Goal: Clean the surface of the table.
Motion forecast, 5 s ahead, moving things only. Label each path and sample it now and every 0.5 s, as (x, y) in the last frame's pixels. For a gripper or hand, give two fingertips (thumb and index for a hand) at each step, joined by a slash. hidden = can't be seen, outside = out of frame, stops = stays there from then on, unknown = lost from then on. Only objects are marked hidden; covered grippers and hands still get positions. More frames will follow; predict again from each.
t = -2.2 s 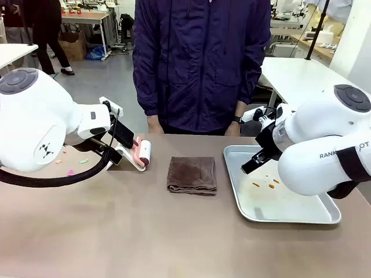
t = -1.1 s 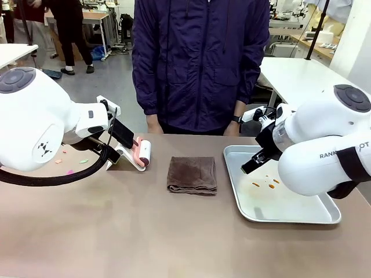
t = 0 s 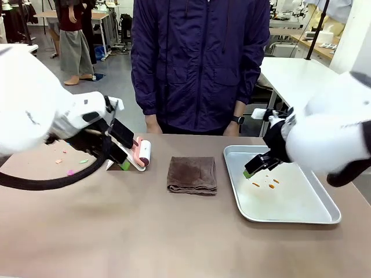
robot's left gripper: (127, 168)/(106, 160) (83, 148)/(66, 149) outside outside outside outside (9, 89)/outside (69, 107)/(52, 122) (101, 125)/(83, 138) (105, 125)/(87, 138) (110, 124)/(93, 138)
robot's right gripper: (267, 168)/(245, 174) (289, 157)/(273, 143) outside outside outside outside outside (285, 144)/(263, 132) (242, 175)/(217, 168) (239, 176)/(215, 169) (232, 169)/(208, 165)

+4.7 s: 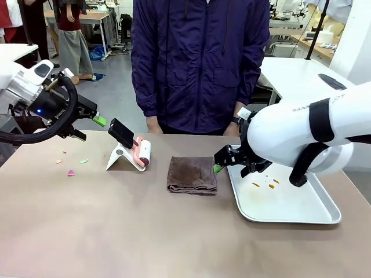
pink lint roller with black handle: (132, 144) (132, 144) (132, 144) (132, 144) (132, 144) (132, 143) (134, 142) (135, 140) (134, 134) (114, 117) (48, 116)
brown cloth: (192, 175) (192, 175) (192, 175) (192, 175) (192, 175) (193, 175) (194, 175) (194, 175) (196, 173) (215, 164) (260, 160)
robot's left gripper: (105, 125)/(87, 138) (113, 122)/(96, 136) (121, 121)/(106, 136) (123, 123)/(108, 139) (124, 122)/(109, 139) (123, 129)/(120, 133) (124, 129)/(120, 133) (124, 129)/(120, 133) (124, 121)/(121, 126) (104, 103)/(102, 109) (25, 97)/(26, 105)
robot's right gripper: (240, 176)/(215, 169) (224, 164)/(200, 161) (216, 168)/(192, 166) (219, 172)/(194, 170) (217, 175)/(193, 171) (214, 176)/(194, 173) (206, 174)/(198, 173) (203, 174)/(200, 173) (202, 170)/(200, 170) (201, 151)/(199, 150) (243, 162)/(243, 159)

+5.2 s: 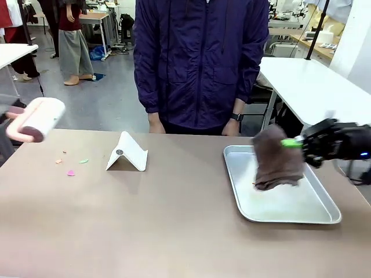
pink lint roller with black handle: (21, 116) (2, 124) (0, 129) (0, 129) (0, 129) (0, 131) (0, 132) (0, 137) (4, 152) (13, 159) (22, 161)
brown cloth: (278, 159) (335, 139) (356, 135) stops
hand on the left: (165, 135)/(160, 142) (164, 133)/(160, 141) (164, 132)/(159, 139) (163, 132)/(158, 138) (159, 130)/(153, 135) (144, 121)/(131, 126) (128, 112)/(109, 117) (116, 105)/(92, 110) (117, 107)/(93, 112) stops
robot's right gripper: (276, 150)/(276, 147) (353, 125)/(355, 121) outside stops

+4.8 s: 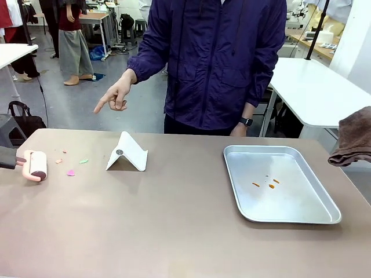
pink lint roller with black handle: (17, 162) (31, 160) (51, 156) (68, 153) (67, 148) (43, 129) (8, 134) hidden hidden (5, 144) (19, 146)
hand on the left: (118, 107)/(94, 112) (126, 114)/(106, 119) (152, 132)/(148, 137) (147, 138)/(143, 145) (148, 141)/(144, 148) (150, 138)/(146, 145) (155, 137)/(150, 145) (162, 136)/(157, 143) (166, 136)/(161, 143) stops
hand on the right: (230, 139)/(233, 147) (226, 138)/(230, 146) (219, 138)/(223, 146) (219, 138)/(223, 145) (220, 141)/(224, 149) (217, 139)/(221, 147) (220, 138)/(224, 145) (226, 137)/(230, 145) (228, 138)/(232, 145) stops
robot's left gripper: outside (6, 153)/(3, 158) (33, 151)/(30, 155) (51, 148)/(49, 153) (55, 147)/(52, 152) (22, 126)/(21, 132) outside outside outside outside (4, 137)/(1, 142)

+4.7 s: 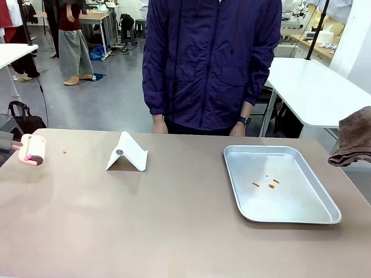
pink lint roller with black handle: (15, 146) (23, 145) (31, 145) (48, 142) (58, 131) (39, 117) hidden hidden (0, 138) stops
robot's left gripper: outside (7, 137)/(5, 142) (11, 138)/(8, 143) (30, 135)/(27, 140) (46, 129)/(44, 134) (20, 99)/(19, 106) outside outside stops

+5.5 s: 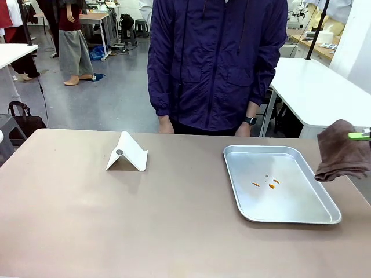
brown cloth: (343, 152) (326, 158) (310, 166) (296, 175) (283, 177) (272, 179) (261, 181) (261, 180) (278, 176) (286, 170) (286, 165)
robot's right gripper: (349, 140)/(350, 137) (320, 150)/(319, 150) (313, 156)/(311, 155) (293, 172)/(291, 171) (275, 178)/(273, 177) (257, 181)/(255, 180) (244, 183)/(243, 182) (248, 181)/(246, 180) (268, 174)/(266, 173) (285, 170)/(284, 168) (275, 155)/(274, 153)

